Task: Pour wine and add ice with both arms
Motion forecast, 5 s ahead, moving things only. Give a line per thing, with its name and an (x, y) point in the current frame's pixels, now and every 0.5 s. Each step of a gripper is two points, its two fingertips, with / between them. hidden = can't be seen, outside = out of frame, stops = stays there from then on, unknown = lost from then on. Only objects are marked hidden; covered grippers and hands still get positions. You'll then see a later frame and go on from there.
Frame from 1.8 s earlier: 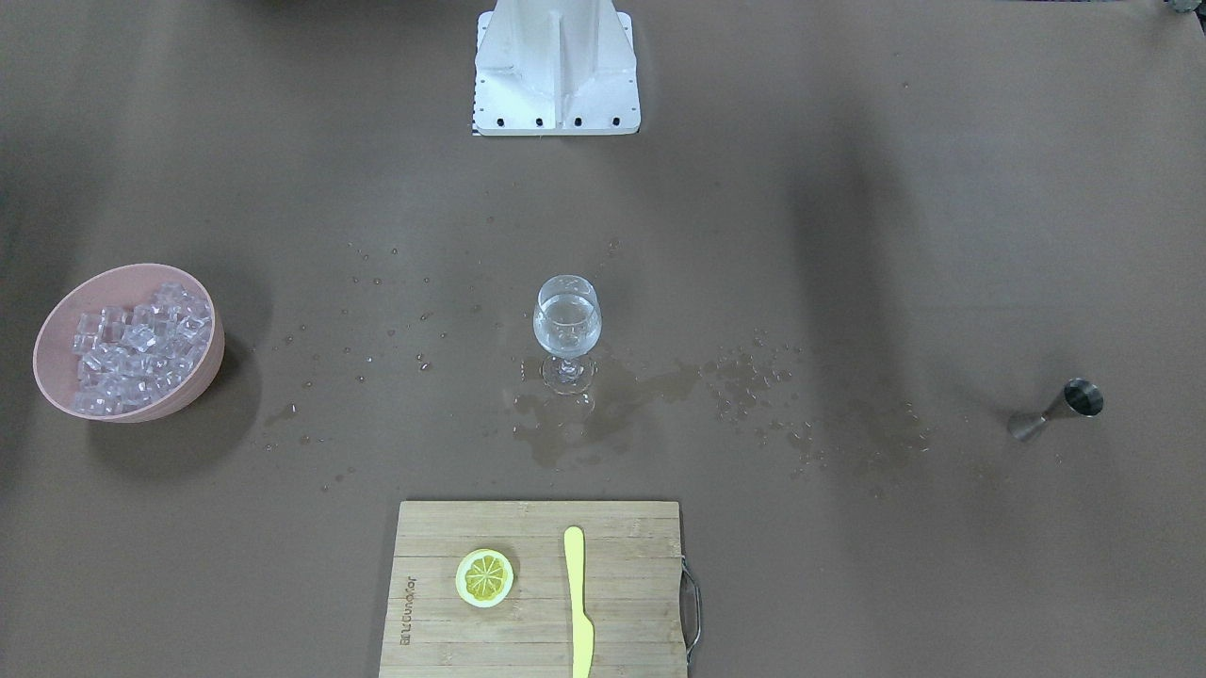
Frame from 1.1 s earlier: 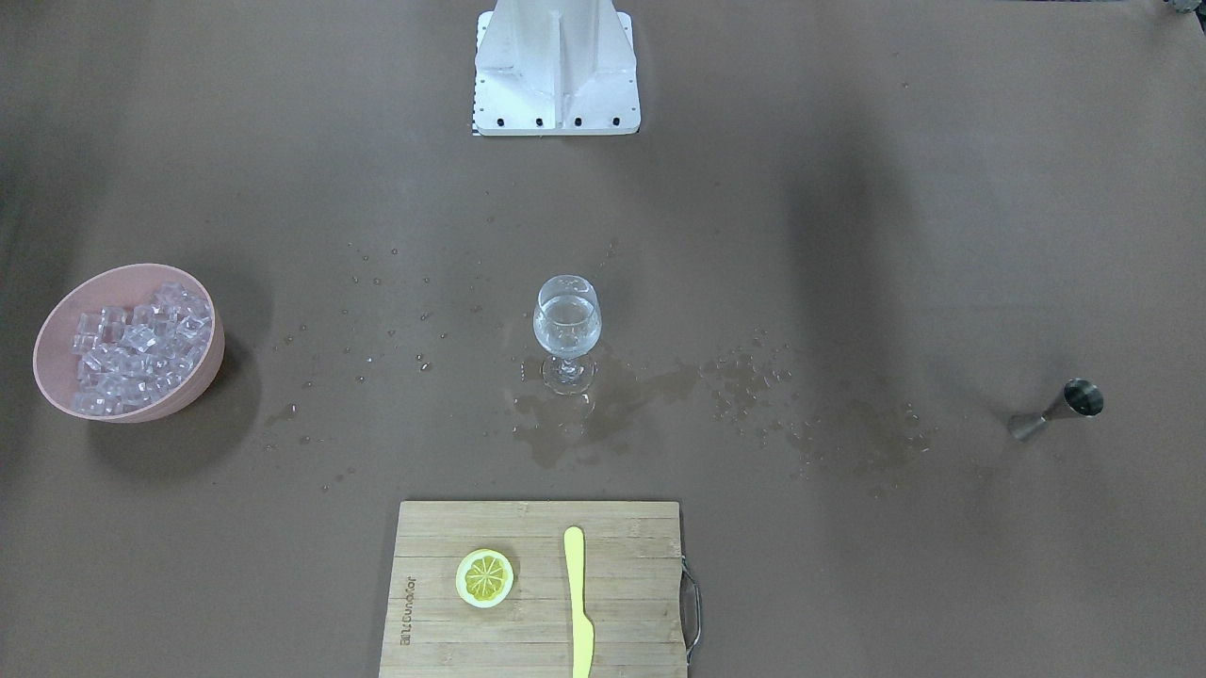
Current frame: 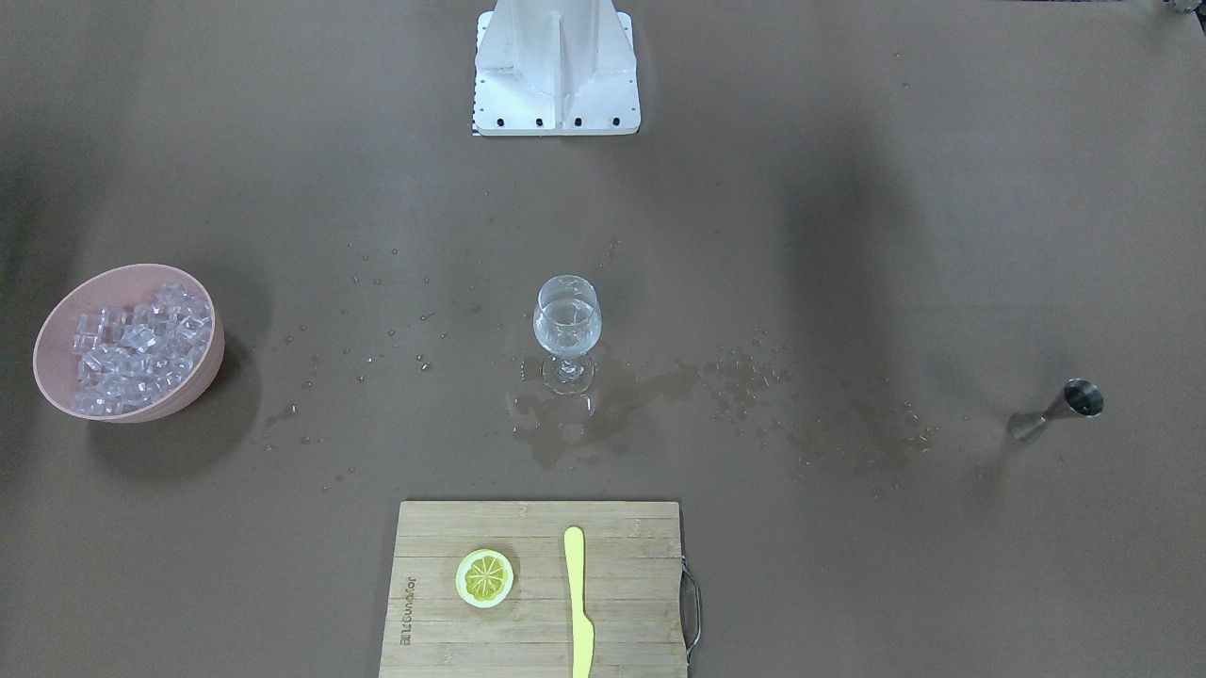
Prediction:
robot's left gripper: outside outside outside outside outside/(1183, 316) outside/(1170, 317) outside/(1150, 316) (1180, 357)/(1109, 339) (1148, 369)/(1075, 356) (1113, 378)/(1044, 370) (1097, 405)/(1029, 401)

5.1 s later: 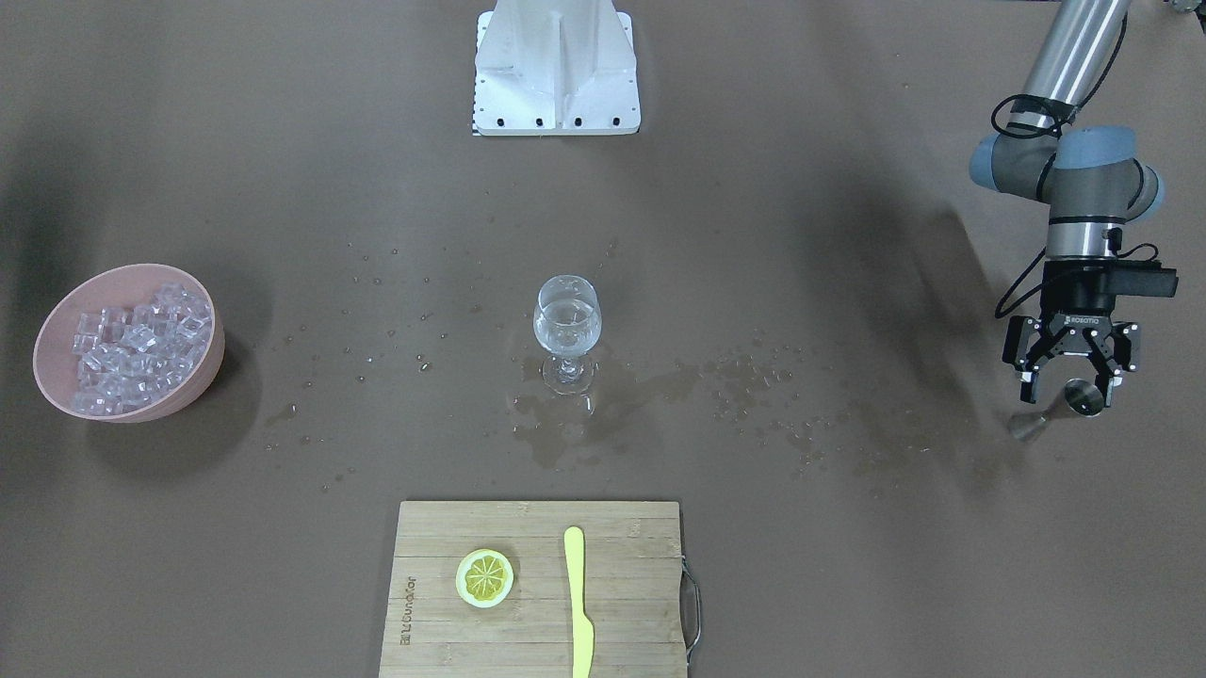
steel jigger: (1057, 409) (1057, 409) (1057, 409) (1055, 410) (1044, 416) (971, 402) (829, 365) (704, 330) (649, 307) (622, 295) (622, 294)
robot's left gripper: (1095, 407)/(1026, 403) (1073, 417)/(1007, 414) (1068, 421)/(1004, 418) (1057, 427)/(1016, 425) (1052, 442)/(1035, 440) (1022, 441)/(1001, 437) (891, 420)/(870, 414) (697, 357)/(678, 351) (648, 329)/(633, 324) (629, 322)/(616, 318) (625, 320)/(615, 318)

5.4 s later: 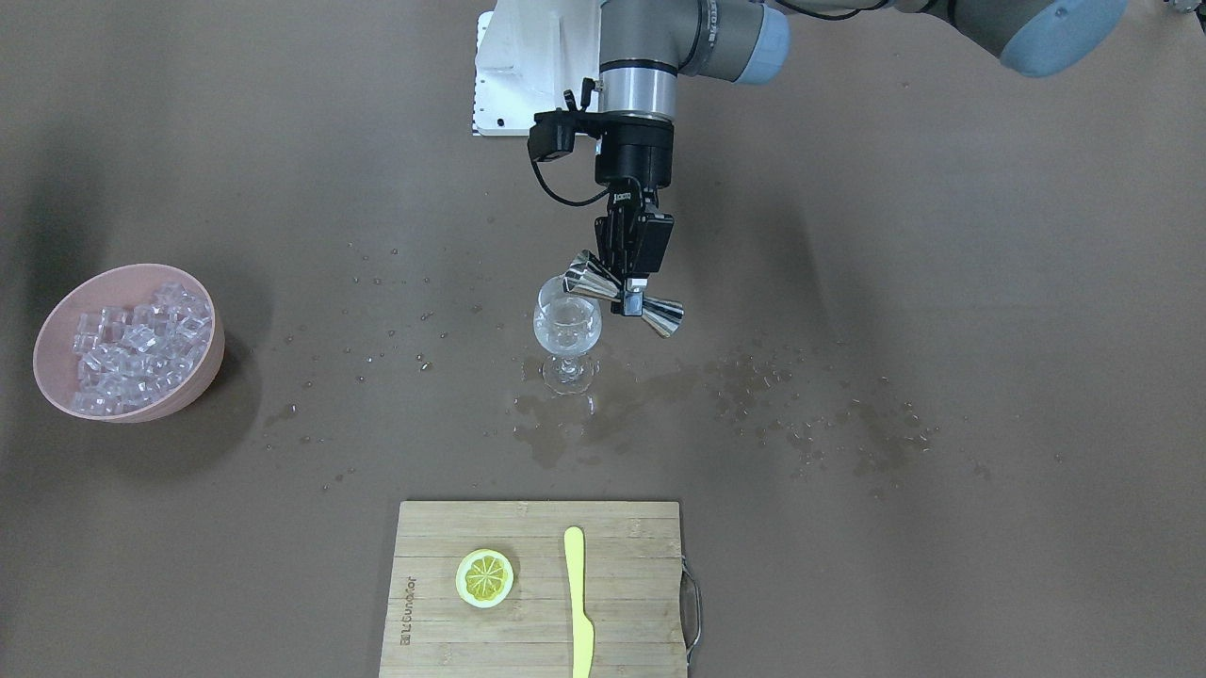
steel jigger: (622, 294) (630, 291) (633, 288) (633, 285) (655, 292) (722, 321) (789, 350) (866, 374) (978, 380) (1069, 375) (1067, 372)
robot's left gripper: (631, 319)/(622, 317) (642, 318)/(636, 315) (645, 311)/(641, 309) (643, 308)/(643, 305) (639, 308)/(637, 306) (690, 340)/(675, 337) (751, 373)/(730, 370) (875, 409)/(854, 407) (1009, 421)/(990, 418) (1058, 395)/(1041, 391) (1068, 377)/(1051, 373)

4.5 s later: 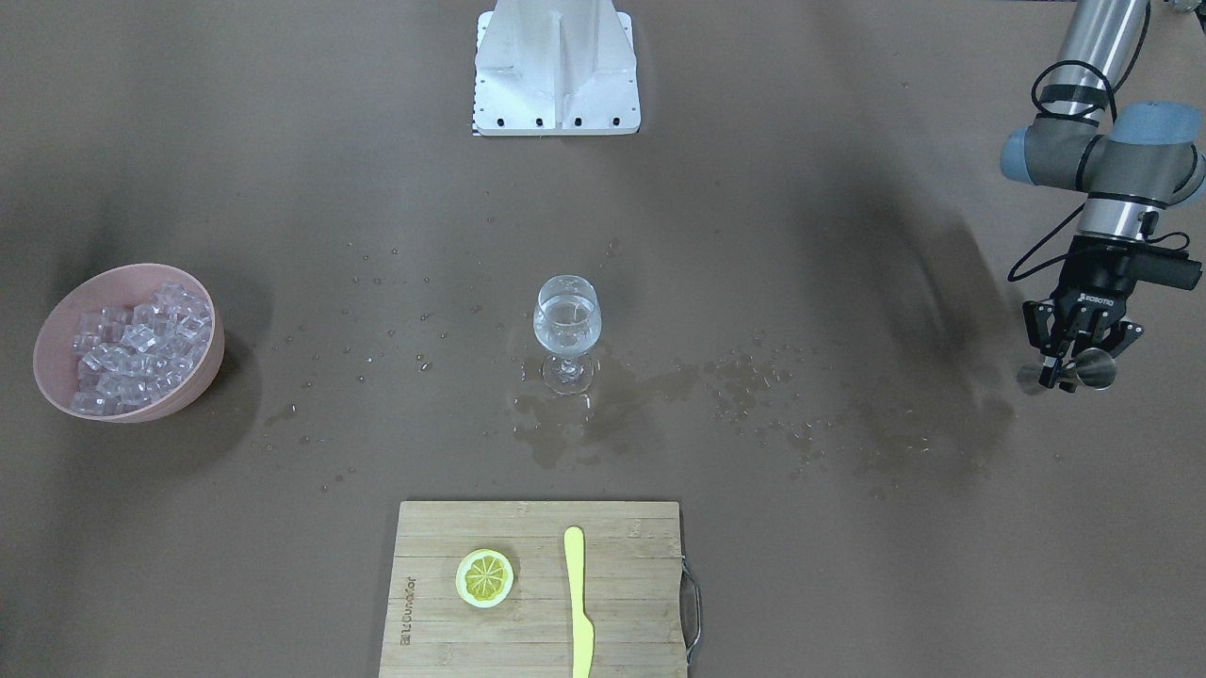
robot's left gripper: (1059, 393)/(1042, 389) (1068, 377)/(1051, 373) (1074, 375)/(1042, 368) (1095, 361)/(1029, 344) (1133, 340)/(1069, 321) (1194, 316)/(1139, 298) outside/(1157, 292) outside/(1187, 294) outside/(1176, 283) stops
robot's right gripper: outside outside outside outside outside outside outside (65, 341)/outside (138, 323)/(54, 356) (183, 301)/(110, 334) (188, 312)/(114, 345)

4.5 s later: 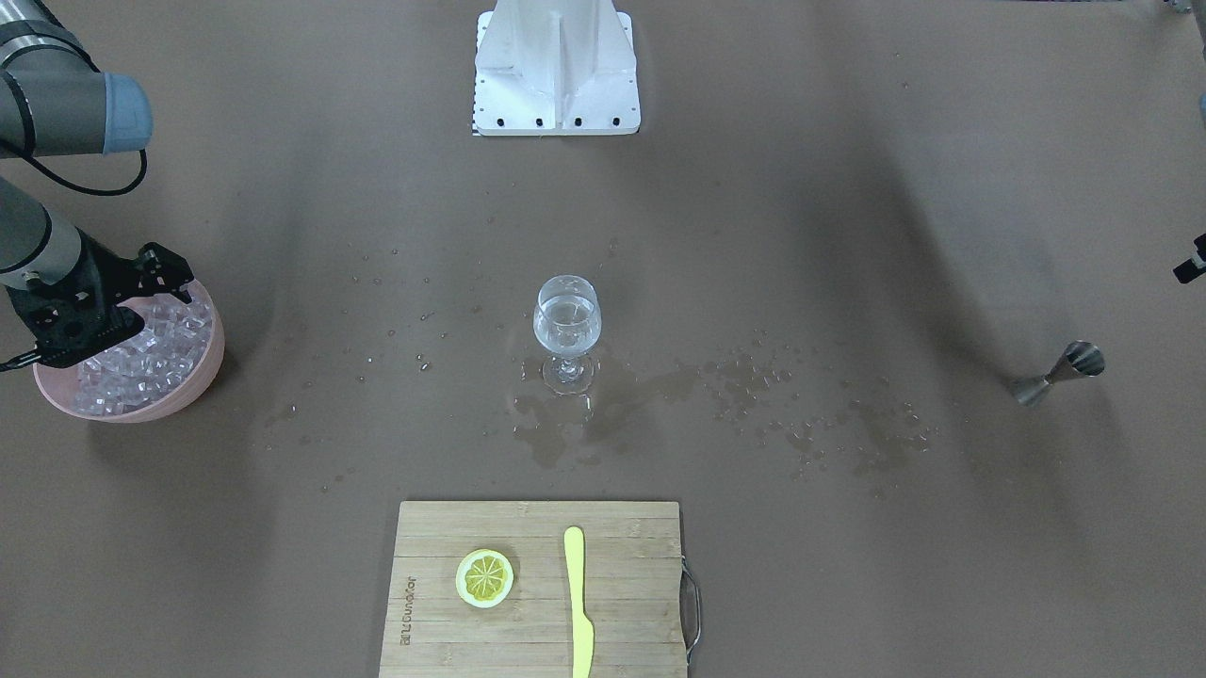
clear ice cube: (145, 337) (148, 337) (150, 337) (156, 337) (178, 337) (293, 328) (438, 316) (583, 304) (579, 312) (567, 320) (567, 320)
robot's right gripper: (184, 301)/(112, 334) (188, 313)/(114, 346) (176, 324)/(119, 349) (154, 336)/(133, 345) (171, 338)/(148, 348) (367, 305)/(343, 311) (585, 311)/(560, 313) (609, 308)/(585, 311) (593, 306)/(569, 309) (595, 307)/(512, 315) (322, 324)/(241, 343)

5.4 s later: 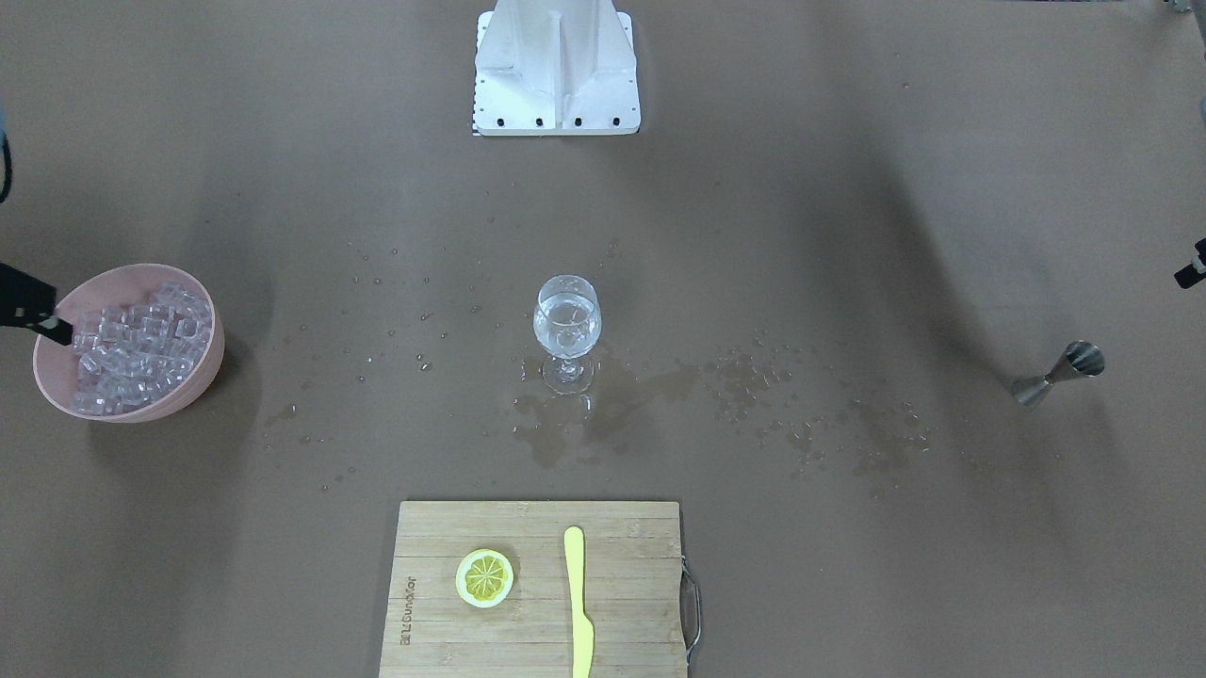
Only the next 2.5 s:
robot's left gripper: outside/(1176, 283) outside/(1186, 287) outside outside stops
robot's right gripper: (69, 338)/outside outside outside outside outside outside

